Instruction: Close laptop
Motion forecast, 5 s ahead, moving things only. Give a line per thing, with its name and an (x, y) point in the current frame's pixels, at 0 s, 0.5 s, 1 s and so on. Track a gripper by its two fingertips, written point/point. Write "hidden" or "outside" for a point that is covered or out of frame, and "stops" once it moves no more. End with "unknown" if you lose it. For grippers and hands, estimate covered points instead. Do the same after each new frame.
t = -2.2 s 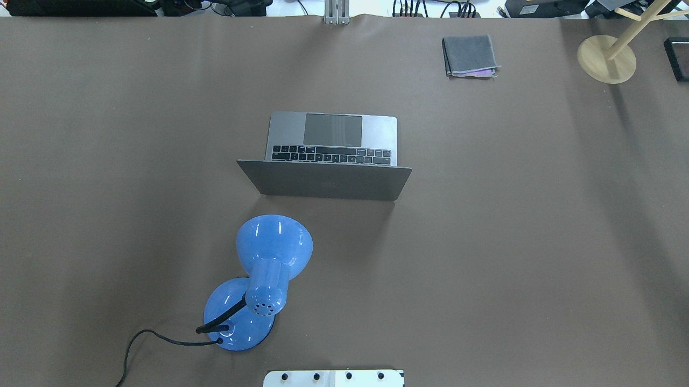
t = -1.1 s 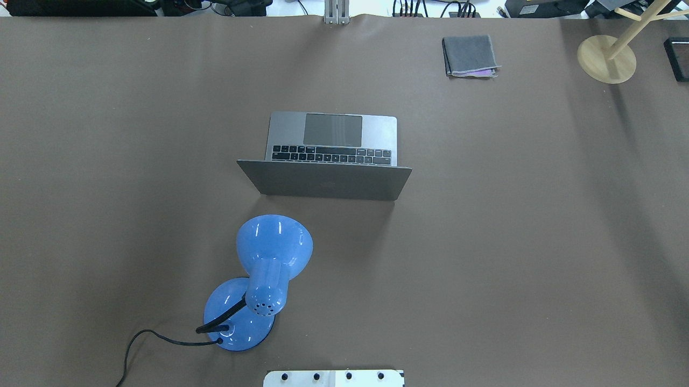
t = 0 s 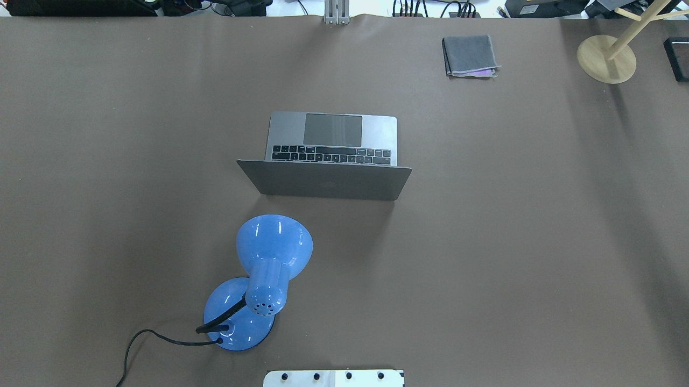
robot's left gripper: outside outside (17, 92)/(43, 112) (119, 144)/(140, 158) (180, 189)/(183, 191) (229, 209)/(229, 209) (245, 208)/(245, 208) (256, 203)/(256, 203) (253, 184)/(253, 184) (247, 162)/(247, 162) (254, 150)/(254, 150)
robot's right gripper: outside outside (617, 157)/(650, 151) (543, 189)/(567, 189) (490, 232)/(494, 232) (440, 241)/(440, 241) (402, 225)/(402, 225) (406, 213)/(406, 213) (412, 200)/(412, 200) (401, 191)/(401, 191) (397, 170)/(397, 170)

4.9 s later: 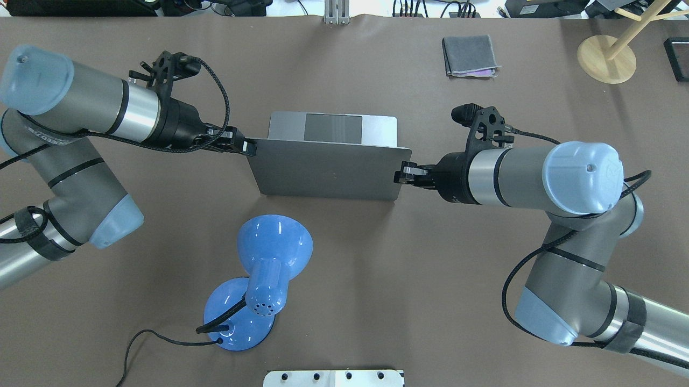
robot's left gripper: (252, 152)/(252, 152) (257, 143)/(257, 143) (259, 134)/(259, 134) (264, 123)/(264, 123) (263, 117)/(263, 117) (272, 126)/(272, 126) (281, 123)/(281, 123) (258, 119)/(260, 119) (167, 108)/(197, 109) (21, 83)/(64, 99) outside
robot's right gripper: (397, 178)/(397, 178) (400, 145)/(400, 145) (398, 129)/(398, 129) (399, 126)/(399, 126) (400, 131)/(400, 131) (400, 140)/(400, 140) (397, 131)/(397, 131) (429, 119)/(433, 121) (499, 123)/(532, 129) (639, 143)/(684, 140) outside

